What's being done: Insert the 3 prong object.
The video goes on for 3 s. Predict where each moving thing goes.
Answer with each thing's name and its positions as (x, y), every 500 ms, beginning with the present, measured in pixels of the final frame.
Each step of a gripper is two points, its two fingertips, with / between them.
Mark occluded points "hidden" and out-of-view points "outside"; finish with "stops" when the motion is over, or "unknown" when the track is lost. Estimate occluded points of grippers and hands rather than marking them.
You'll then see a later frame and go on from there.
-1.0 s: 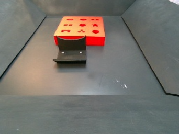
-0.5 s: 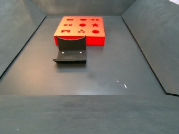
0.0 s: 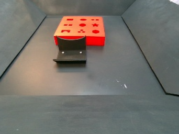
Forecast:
brown three-prong peg: hidden (82, 1) (81, 6) (80, 12) (79, 18) (80, 23) (81, 26)
gripper: outside outside outside outside (73, 18)/(84, 17) (74, 23)/(86, 22) (76, 26)/(87, 25)

